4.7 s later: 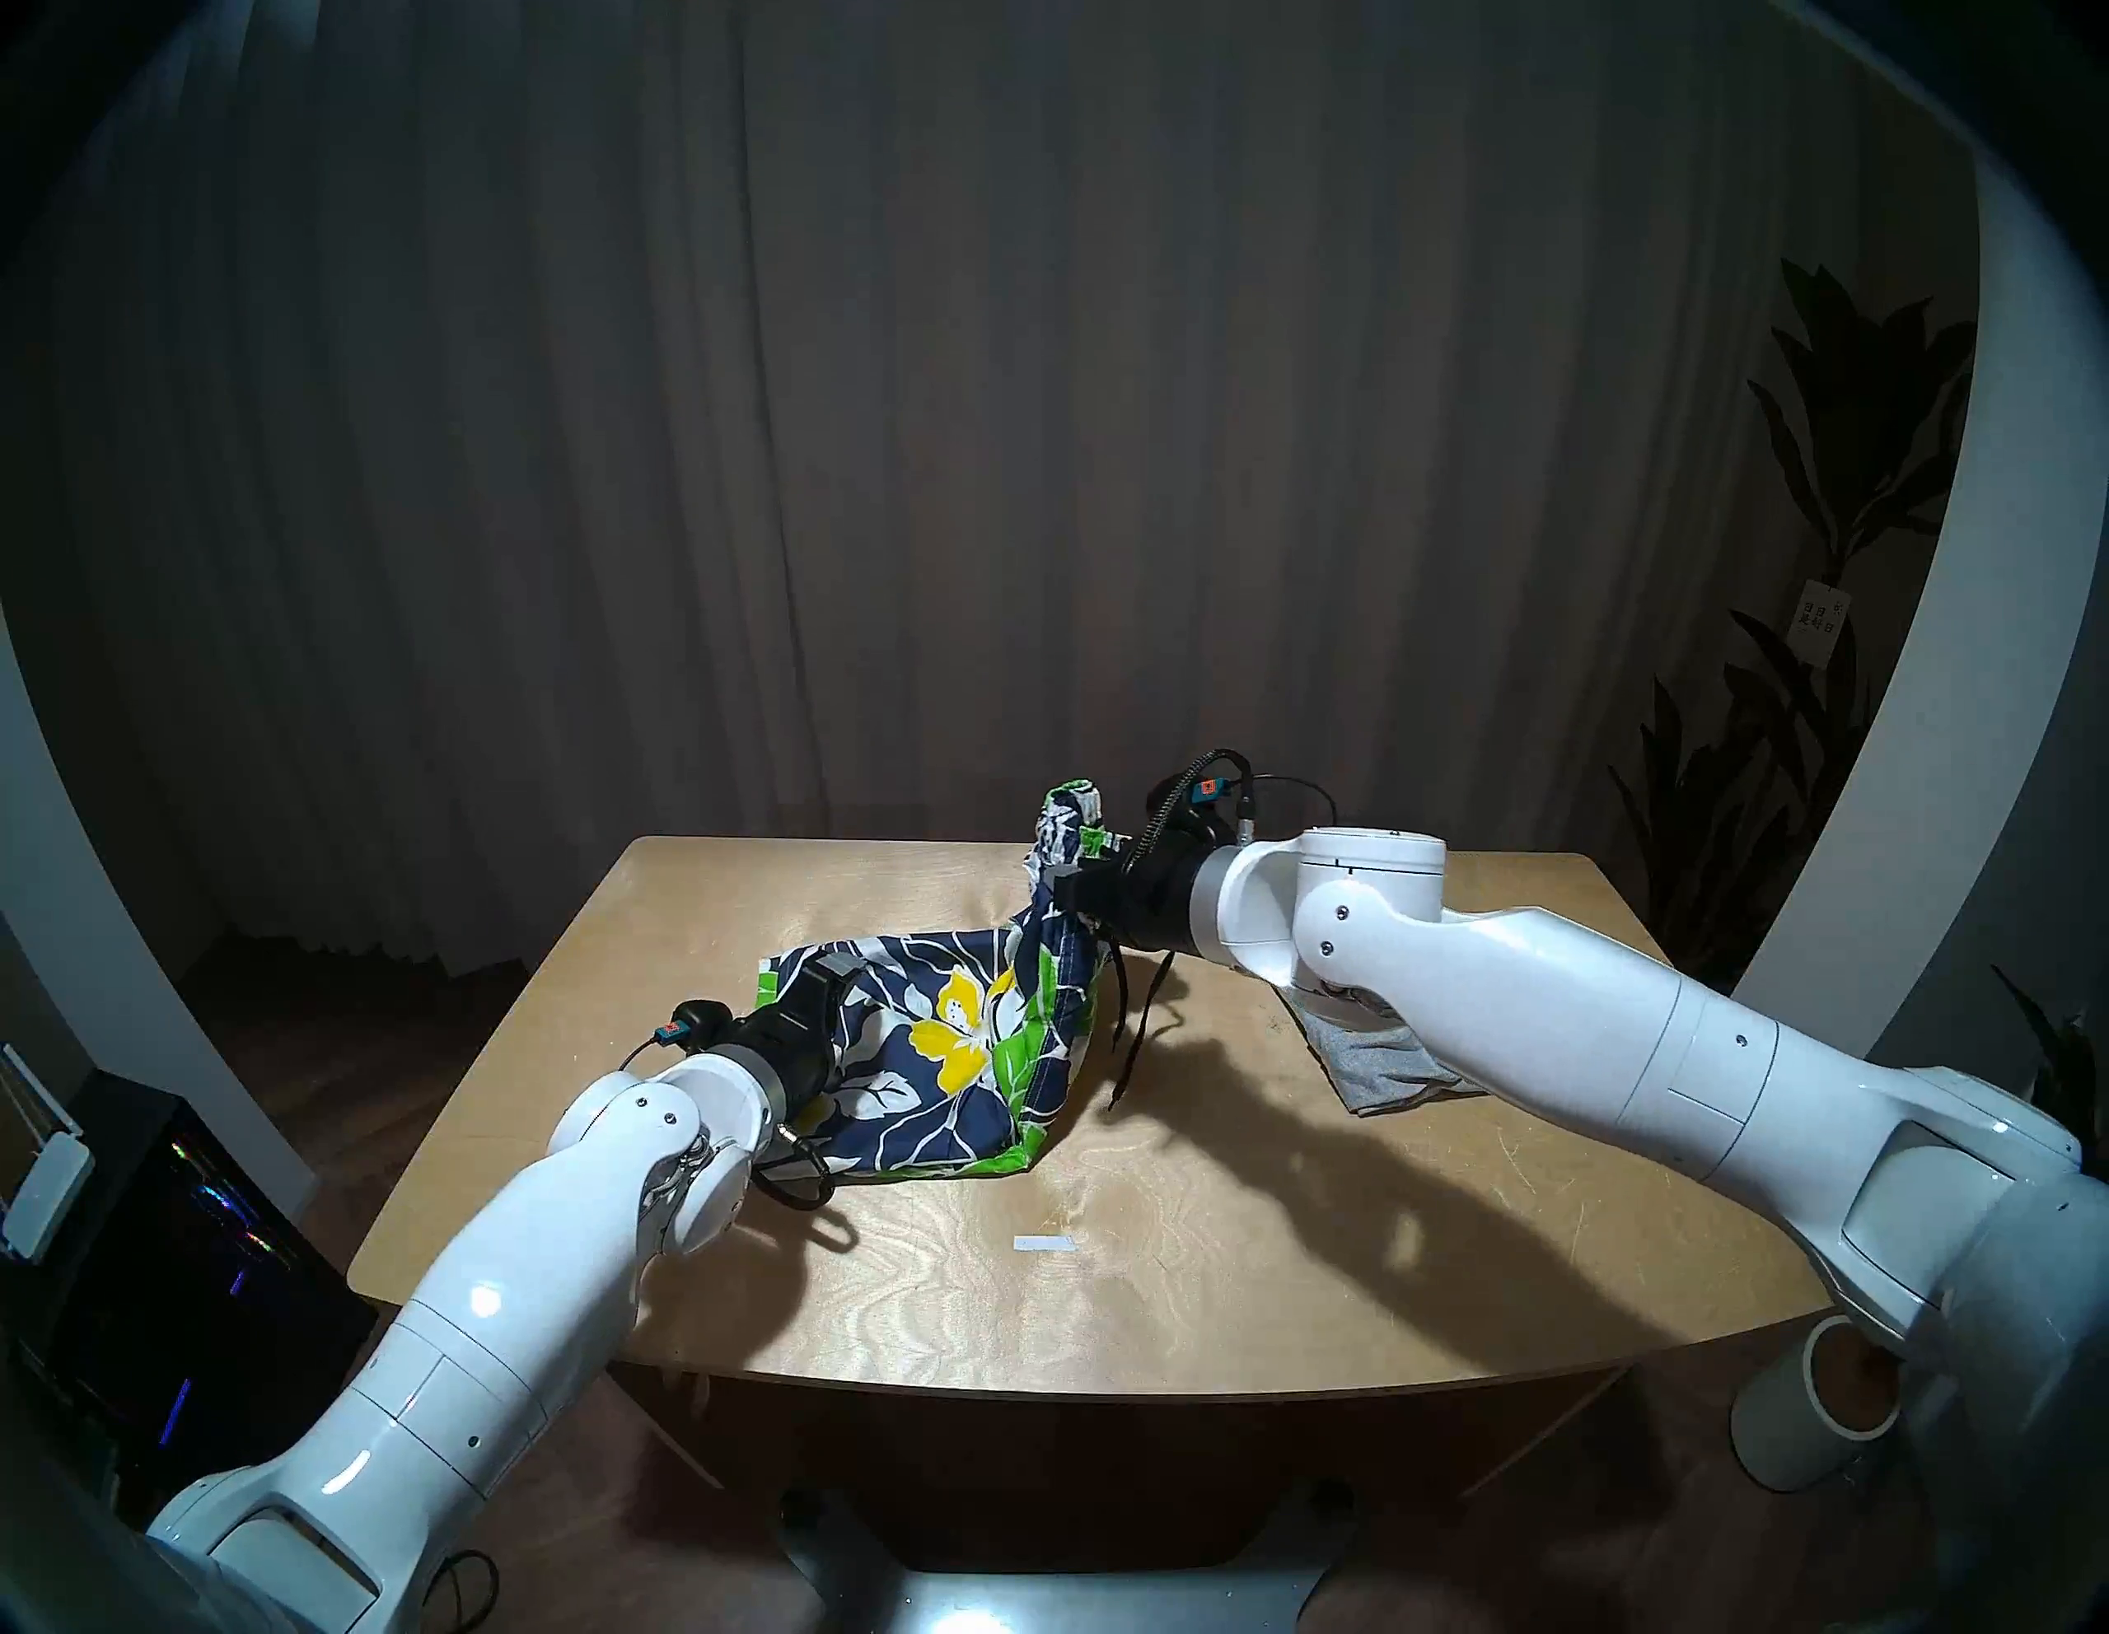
floral patterned shorts: (943, 1031) (919, 1034) (896, 1039) (873, 1043) (850, 1048) (831, 1053) (819, 1062) stops
robot's left gripper: (836, 1037)/(864, 967) (826, 1029)/(852, 960) (809, 1027)/(828, 956) (701, 960)/(688, 887) (605, 972)/(570, 905) (554, 1006)/(511, 944) (499, 1049)/(448, 992) (480, 1078)/(424, 1025) (485, 1071)/(431, 1018) (515, 1043)/(466, 988) (568, 1026)/(524, 967)
robot's right gripper: (1041, 877)/(1038, 877) (970, 904)/(967, 904) (908, 917)/(906, 917) (868, 917)/(865, 918) (850, 940)/(848, 941) (789, 948)/(787, 950) (740, 992)/(738, 995) (704, 1039)/(702, 1043) (699, 1074)/(682, 1103) (684, 1036)/(613, 1092) (709, 1074)/(632, 1088)

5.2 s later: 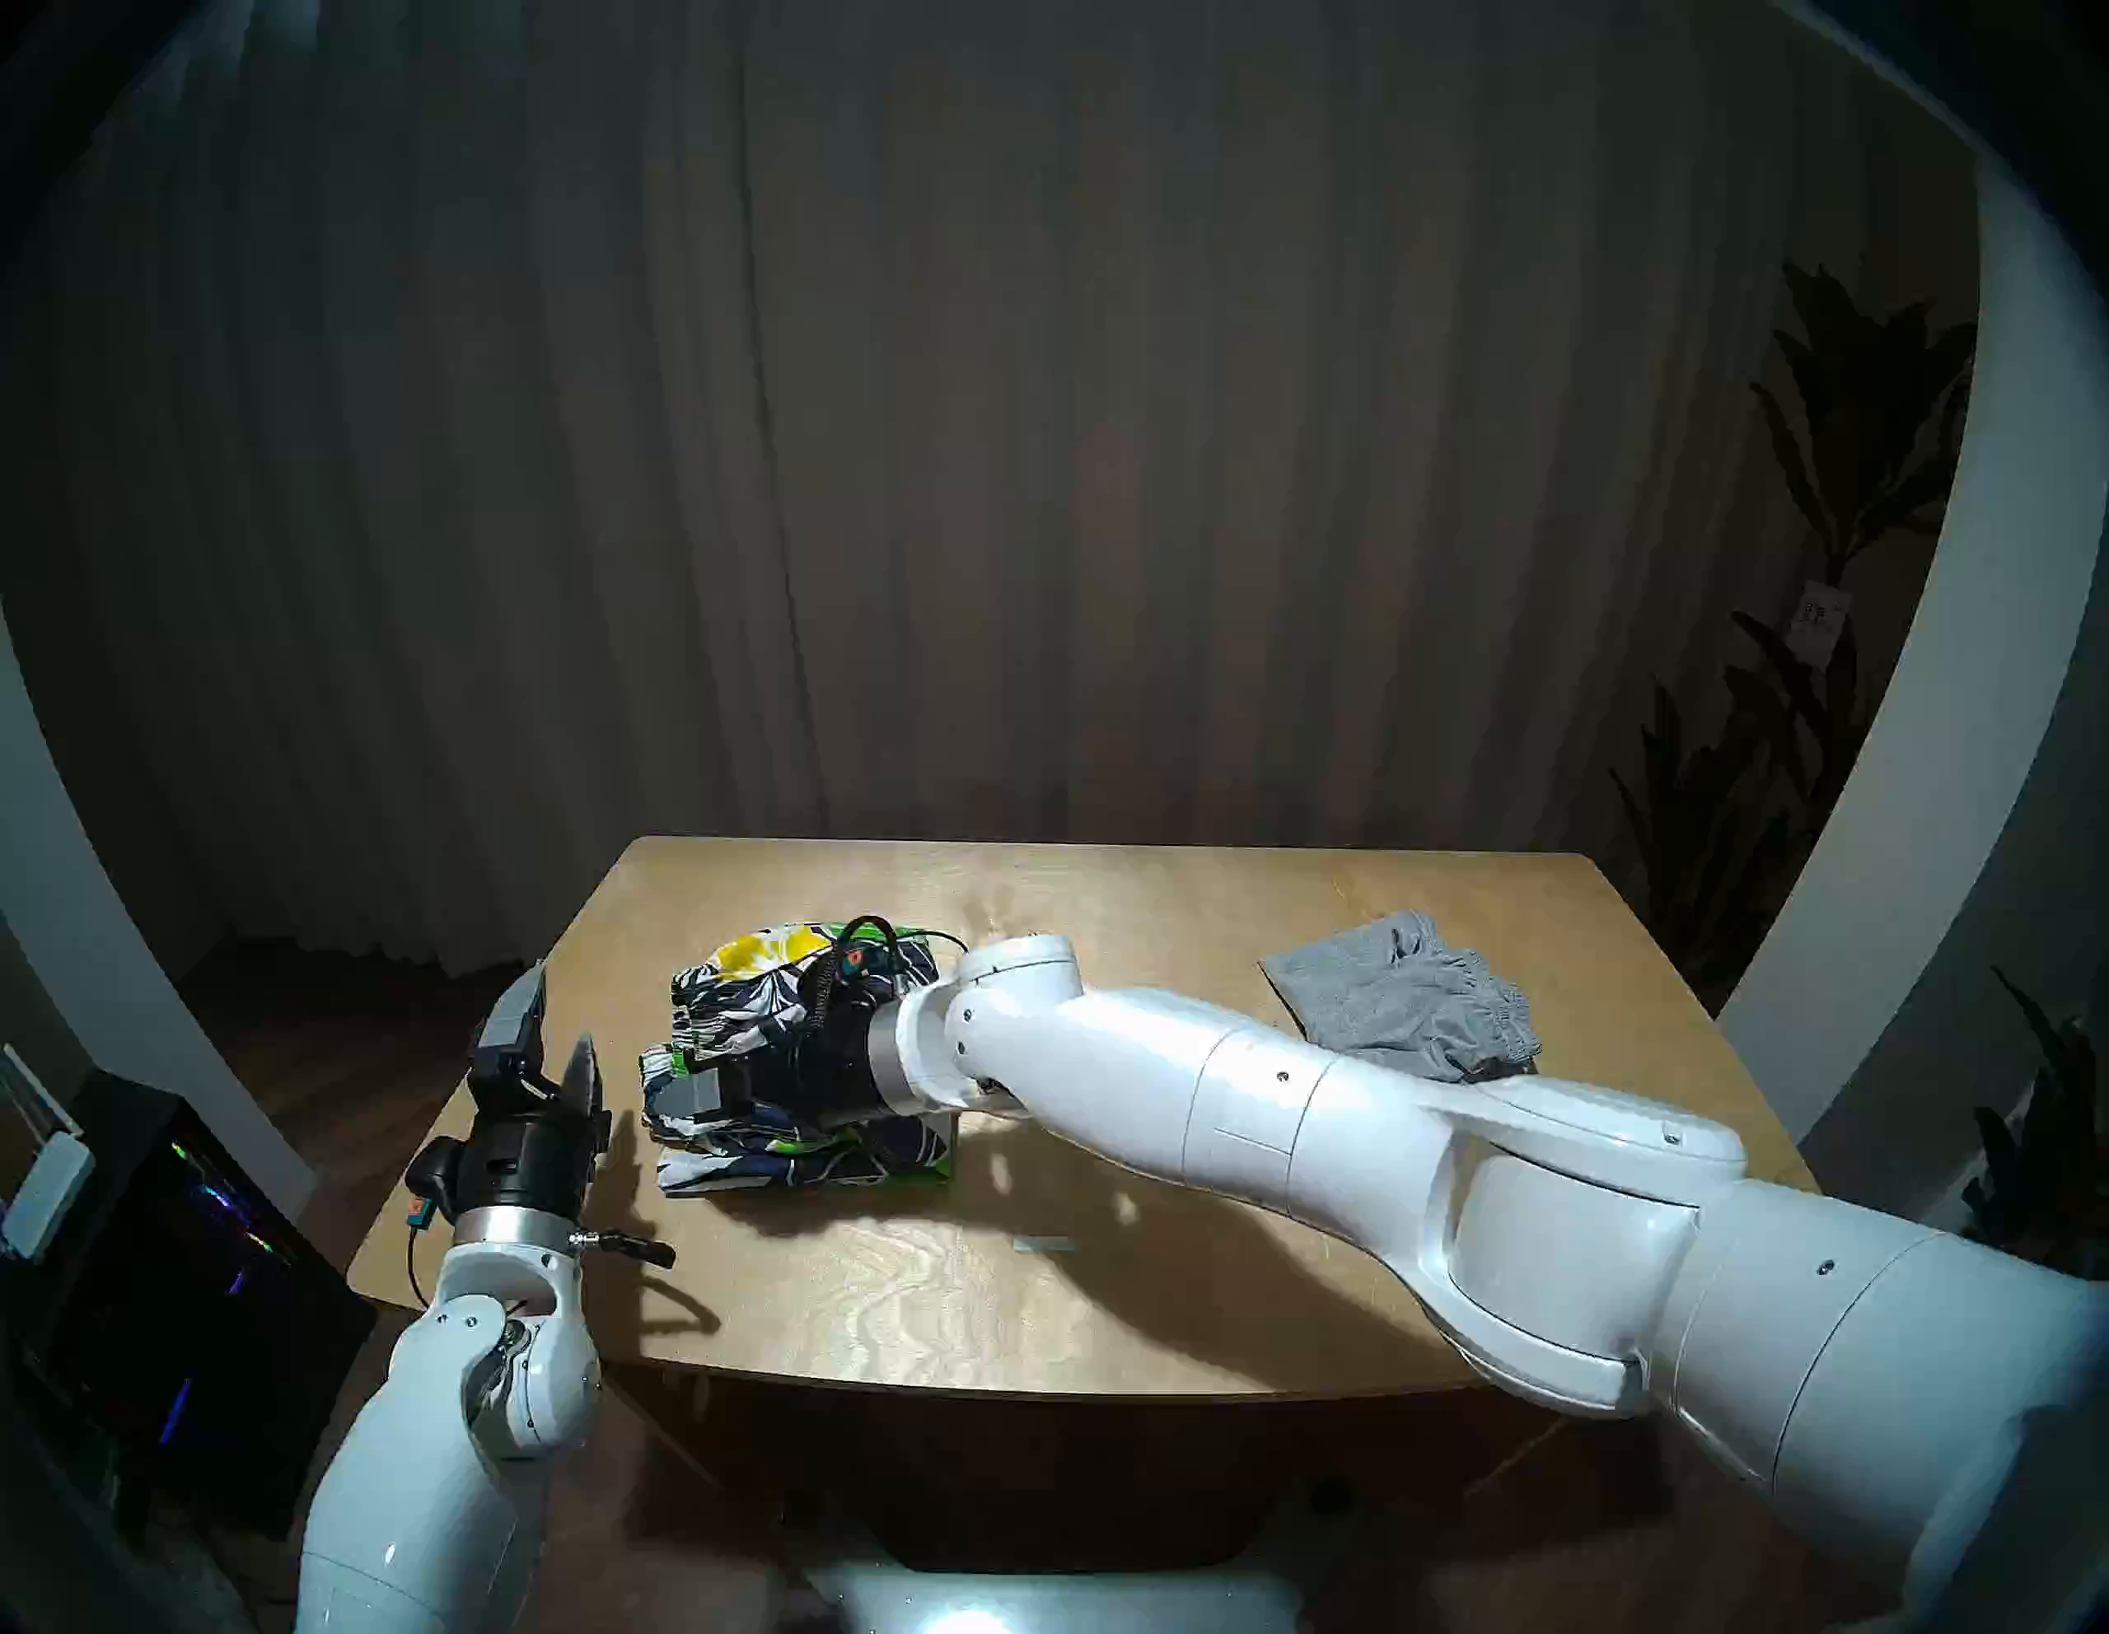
robot's left gripper: (588, 1031)/(546, 971) (616, 1034)/(577, 973) (618, 1039)/(579, 977) (592, 1052)/(552, 989) (555, 1061)/(512, 997) (534, 1078)/(489, 1011) (515, 1082)/(470, 1014) (495, 1095)/(451, 1025) (470, 1118)/(426, 1048) (445, 1129)/(401, 1058) (433, 1127)/(388, 1057)
robot's right gripper: (726, 1104)/(652, 1108) (769, 1072)/(708, 1048) (778, 946)/(741, 892) (806, 933)/(774, 866) (809, 966)/(770, 892) (831, 980)/(781, 909) (796, 951)/(740, 881) (766, 957)/(705, 888) (762, 976)/(698, 911) (745, 972)/(679, 908) (776, 1014)/(714, 951)

